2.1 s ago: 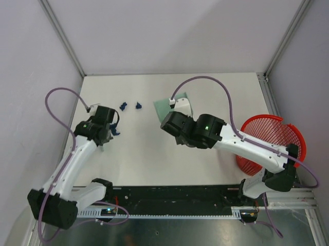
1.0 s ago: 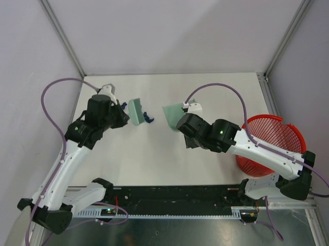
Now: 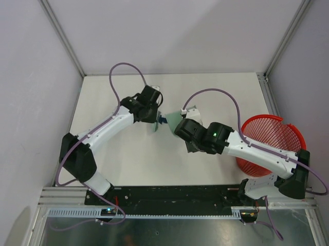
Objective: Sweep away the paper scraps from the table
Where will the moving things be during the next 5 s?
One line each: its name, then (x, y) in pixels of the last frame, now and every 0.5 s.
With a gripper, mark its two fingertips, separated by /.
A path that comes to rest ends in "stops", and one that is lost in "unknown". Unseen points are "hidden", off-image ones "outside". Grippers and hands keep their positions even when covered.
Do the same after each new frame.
green hand brush: (154, 120) (147, 112) (156, 105) (166, 110) (173, 121) (171, 131) (166, 132) (149, 125) hidden hidden (122, 133)
green dustpan: (184, 124) (193, 132) (184, 145) (179, 147) (179, 145) (180, 145) (180, 145) (180, 143) (183, 136) (194, 128) (219, 120)
large blue paper scrap: (163, 119) (167, 122) (168, 123) (170, 124) hidden hidden hidden hidden hidden (194, 118) (223, 117)
robot's left gripper: (152, 120)/(152, 120) (142, 117)/(143, 117) (155, 103)/(156, 103) (164, 110)/(164, 110) (172, 121)/(172, 121) (170, 129)/(170, 129) (164, 130)/(164, 131) (148, 125)/(148, 125) (124, 134)/(124, 134) (119, 139)/(120, 139) (118, 139)/(118, 139)
robot's right gripper: (190, 145)/(195, 143) (201, 151)/(205, 149) (193, 164)/(197, 162) (187, 164)/(191, 162) (187, 160)/(192, 158) (189, 159)/(194, 158) (189, 160)/(193, 158) (188, 158)/(192, 156) (189, 153)/(194, 151) (199, 147)/(204, 146) (216, 141)/(222, 142)

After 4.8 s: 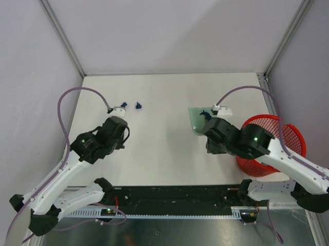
green hand brush: (122, 133) (122, 133) (122, 133) (123, 133) (123, 133) (123, 133) (123, 133) hidden (125, 105) (132, 96) (128, 91)
green dustpan: (204, 124) (237, 115) (261, 118) (261, 120) (262, 121) (266, 118) (265, 108) (226, 103) (186, 123) (175, 142) (170, 146)
large blue paper scrap: (206, 115) (243, 119) (265, 126) (264, 127) (263, 129) (254, 149) (254, 149) hidden hidden hidden hidden
robot's left gripper: (118, 139)/(118, 139) (118, 139)/(119, 139) (118, 139)/(119, 139) (118, 139)/(119, 139) (118, 139)/(119, 139) (118, 139)/(119, 139) (118, 139)/(118, 139) (121, 130)/(121, 130) (123, 105)/(124, 105) (131, 98)/(131, 98) (127, 87)/(127, 87)
robot's right gripper: (208, 146)/(213, 145) (227, 138)/(232, 140) (246, 139)/(249, 142) (248, 141)/(250, 144) (250, 136)/(249, 139) (253, 131)/(251, 134) (249, 126)/(248, 129) (212, 128)/(217, 129) (189, 146)/(194, 145) (183, 157)/(188, 156) (179, 160)/(184, 158)

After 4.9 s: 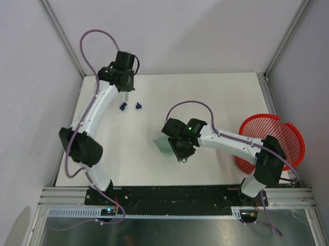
green hand brush: (126, 91) (139, 95) (158, 108) (162, 115) (157, 109) (160, 115) (162, 125) (165, 137) (163, 140) (155, 131) (147, 122)
green dustpan: (170, 146) (171, 147) (174, 148) (175, 146) (175, 146) (176, 147) (176, 147) (177, 146) (178, 145) (175, 147) (172, 148)
small blue paper scrap: (138, 106) (142, 106) (158, 117) (164, 128) (165, 131) (164, 131) (164, 131) hidden hidden hidden (161, 133)
robot's left gripper: (126, 89)/(127, 89) (139, 94)/(139, 94) (155, 108)/(155, 109) (161, 118)/(162, 118) (155, 107)/(156, 107) (161, 116)/(161, 116) (161, 127)/(161, 128) (165, 137)/(165, 137) (161, 139)/(161, 139) (153, 137)/(153, 138) (136, 124)/(137, 124)
robot's right gripper: (179, 160)/(184, 158) (181, 160)/(185, 158) (183, 162)/(187, 159) (186, 160)/(190, 158) (186, 160)/(190, 158) (186, 160)/(190, 158) (187, 160)/(191, 158) (187, 160)/(191, 158) (187, 158)/(192, 156) (181, 156)/(185, 154) (179, 158)/(183, 156)

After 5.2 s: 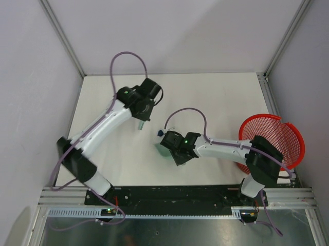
green hand brush: (143, 117) (152, 124) (159, 132) (147, 126) (126, 121) hidden hidden (124, 132) stops
green dustpan: (170, 149) (170, 146) (170, 144) (167, 141) (167, 140) (174, 131) (195, 125) (217, 121) (233, 119) (246, 118) (256, 115)
small blue paper scrap: (161, 133) (164, 138) (167, 144) hidden (166, 135) (174, 127) (196, 122) hidden (246, 128) (252, 129) (260, 126)
robot's left gripper: (142, 118)/(143, 118) (160, 121)/(160, 122) (156, 130)/(156, 130) (142, 126)/(142, 127) (120, 123)/(121, 123) (117, 137)/(117, 137) (120, 136)/(120, 136) (121, 137)/(121, 137) (122, 138)/(122, 138) stops
robot's right gripper: (179, 162)/(183, 160) (180, 157)/(184, 155) (179, 157)/(183, 155) (174, 155)/(178, 153) (176, 155)/(180, 153) (181, 148)/(186, 147) (201, 143)/(206, 142) (217, 143)/(222, 144) (230, 142)/(235, 143) (238, 141)/(243, 143) (243, 135)/(248, 138)

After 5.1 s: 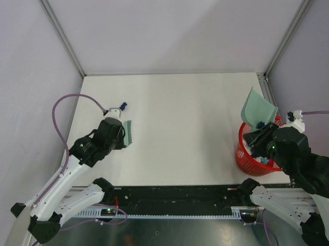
green hand brush: (125, 134) (125, 134) (126, 134) (126, 134) (126, 134) (126, 131) hidden (123, 103) (131, 107) (141, 116) (150, 124)
green dustpan: (258, 114) (259, 118) (257, 119) (257, 117) (257, 109) (235, 102) (208, 122) (202, 131) (205, 134) (206, 138) (200, 145)
small blue paper scrap: (261, 126) (260, 130) (256, 132) (253, 134) hidden (256, 146) hidden hidden hidden hidden hidden
small blue paper scrap: (123, 106) (123, 106) (123, 106) (123, 106) (123, 106) (123, 106) (123, 106) (123, 106) (132, 109) (144, 119) (155, 129)
robot's left gripper: (122, 139)/(122, 139) (122, 140)/(122, 140) (123, 140)/(123, 140) (123, 140)/(123, 140) (123, 140)/(123, 140) (122, 132)/(123, 132) (106, 102)/(106, 102) (119, 102)/(119, 102) (131, 103)/(131, 104) (145, 116)/(146, 116) (154, 127)/(154, 127)
robot's right gripper: (244, 135)/(249, 138) (243, 134)/(244, 138) (243, 134)/(241, 138) (239, 128)/(236, 130) (242, 124)/(239, 126) (218, 122)/(220, 125) (200, 146)/(204, 147) (205, 152)/(210, 152) (208, 155)/(213, 155) (210, 158)/(215, 158) (207, 163)/(211, 163)

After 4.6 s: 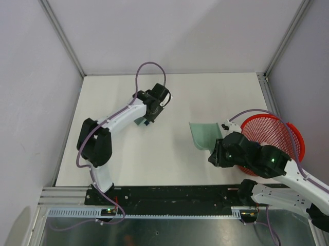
green hand brush: (143, 119) (151, 125) (143, 119) (144, 121) (146, 123) (149, 126) (154, 132) (164, 142) (162, 143) (157, 137) (151, 131)
green dustpan: (207, 139) (198, 147) (193, 151) (182, 155) (175, 155) (173, 154) (172, 152) (174, 150) (174, 149) (173, 144) (172, 139)
small blue paper scrap: (147, 122) (157, 130) (159, 133) (159, 133) (159, 133) hidden hidden hidden hidden (167, 137) (163, 133)
robot's left gripper: (148, 119)/(148, 119) (155, 125)/(155, 126) (145, 119)/(146, 119) (144, 120)/(144, 121) (147, 123)/(147, 123) (156, 130)/(156, 130) (155, 134)/(155, 134) (162, 142)/(163, 143) (161, 144)/(162, 145) (151, 140)/(151, 140) (144, 134)/(145, 135)
robot's right gripper: (209, 159)/(214, 159) (204, 167)/(209, 166) (200, 171)/(205, 171) (190, 172)/(194, 170) (184, 170)/(188, 168) (181, 167)/(185, 165) (183, 166)/(187, 163) (184, 163)/(188, 161) (184, 162)/(188, 160) (182, 158)/(186, 156) (181, 153)/(186, 151)

